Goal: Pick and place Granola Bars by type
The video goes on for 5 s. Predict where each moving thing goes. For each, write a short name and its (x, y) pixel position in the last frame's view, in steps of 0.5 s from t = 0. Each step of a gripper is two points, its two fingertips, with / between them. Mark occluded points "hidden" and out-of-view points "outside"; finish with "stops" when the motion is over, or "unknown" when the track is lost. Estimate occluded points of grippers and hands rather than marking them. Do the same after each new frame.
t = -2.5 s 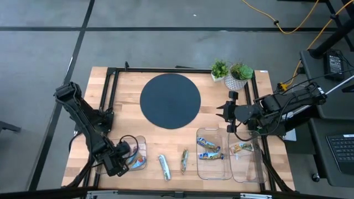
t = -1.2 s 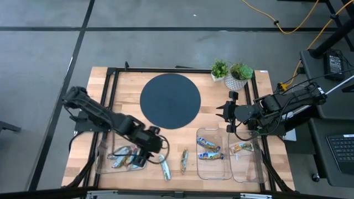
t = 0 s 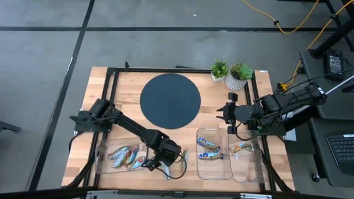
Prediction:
blue-wrapped granola bar: (165, 167) (164, 167) (164, 166) (171, 153) (180, 137) (184, 122) (186, 108) (188, 95) (189, 93) (190, 94) (193, 94)
robot's left gripper: (167, 159)/(161, 165) (168, 161)/(163, 165) (166, 162)/(163, 165) (164, 161)/(164, 161) (174, 144)/(174, 144) (183, 113)/(183, 113) (184, 106)/(184, 106) (185, 91)/(185, 91) (186, 91)/(186, 91) (187, 91)/(187, 91) (187, 97)/(188, 99)
robot's right gripper: (217, 117)/(217, 111) (217, 117)/(217, 111) (217, 117)/(217, 111) (217, 117)/(217, 111) (217, 117)/(217, 111) (212, 112)/(212, 106) (203, 103)/(204, 90) (199, 105)/(198, 90) (194, 103)/(193, 88) (193, 98)/(193, 93) (194, 96)/(194, 94)

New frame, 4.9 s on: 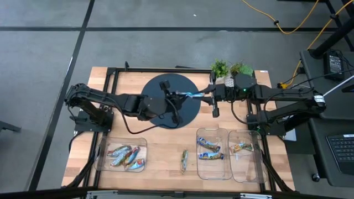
blue-wrapped granola bar: (190, 95) (204, 91) (226, 103) (244, 114) (251, 128) (248, 145) (245, 156) (243, 159) stops
robot's left gripper: (188, 95)/(188, 96) (176, 90)/(179, 98) (176, 91)/(179, 99) (177, 93)/(179, 100) (173, 94)/(176, 101) (174, 98)/(176, 105) (177, 99)/(178, 107) (178, 104)/(179, 111) (179, 114)/(179, 121) (181, 138)/(179, 145) (181, 149)/(181, 156)
robot's right gripper: (193, 97)/(193, 95) (206, 94)/(206, 91) (234, 107)/(233, 105) (248, 117)/(248, 116) (251, 129)/(251, 128) (249, 147)/(249, 146) (249, 157)/(249, 155) (243, 162)/(244, 159) (242, 164)/(243, 157) (234, 161)/(235, 154) (233, 158)/(232, 151)

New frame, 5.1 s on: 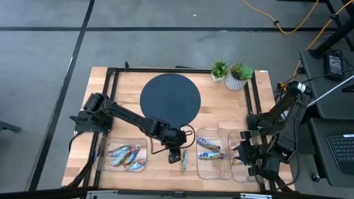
blue-wrapped granola bar: (184, 161) hidden (184, 159) (181, 156) hidden hidden (185, 124) (189, 118) (187, 114) stops
robot's left gripper: (180, 150)/(180, 156) (182, 159)/(185, 166) (183, 155)/(187, 161) (183, 157)/(183, 158) (187, 155)/(187, 156) (186, 135)/(186, 135) (188, 125)/(188, 125) (191, 119)/(191, 119) (190, 114)/(190, 114) stops
robot's right gripper: (234, 157)/(233, 150) (238, 155)/(236, 148) (241, 159)/(239, 152) (240, 158)/(238, 151) (238, 152)/(237, 145) (235, 139)/(235, 132) (234, 124)/(232, 116) (217, 114)/(216, 105) (201, 118)/(194, 105) (190, 111)/(184, 100) (190, 112)/(184, 104)

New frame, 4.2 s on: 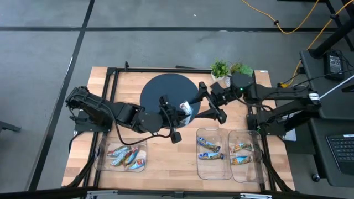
blue-wrapped granola bar: (186, 113) (186, 113) (186, 113) (187, 113) (187, 114) (192, 116) (213, 122) (241, 131) (247, 142) (246, 150) (245, 154)
robot's left gripper: (190, 114)/(190, 114) (190, 115)/(190, 115) (188, 113)/(188, 113) (189, 112)/(189, 112) (189, 112)/(190, 113) (187, 119)/(188, 127) (178, 119)/(181, 128) (177, 116)/(180, 124) stops
robot's right gripper: (195, 116)/(188, 104) (189, 111)/(182, 100) (190, 111)/(185, 105) (189, 110)/(186, 106) (188, 109)/(187, 108) (189, 110)/(188, 109) (210, 118)/(209, 116) (236, 127)/(235, 126) (245, 134)/(245, 133) (243, 149)/(243, 148) (239, 153)/(239, 152)

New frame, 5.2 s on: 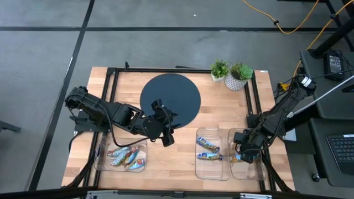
robot's left gripper: (178, 115)/(181, 124) (177, 115)/(180, 123) (165, 103)/(170, 111) (141, 99)/(143, 102) (144, 107)/(144, 107) (144, 98)/(144, 98) (142, 107)/(142, 107) (141, 111)/(141, 111) stops
robot's right gripper: (239, 153)/(239, 152) (235, 152)/(236, 144) (218, 110)/(219, 101) (235, 96)/(235, 95) (238, 92)/(238, 92) (237, 92)/(237, 92) (237, 93)/(237, 93) (238, 92)/(238, 91) (236, 95)/(236, 95) (225, 113)/(225, 113) (222, 113)/(222, 113)

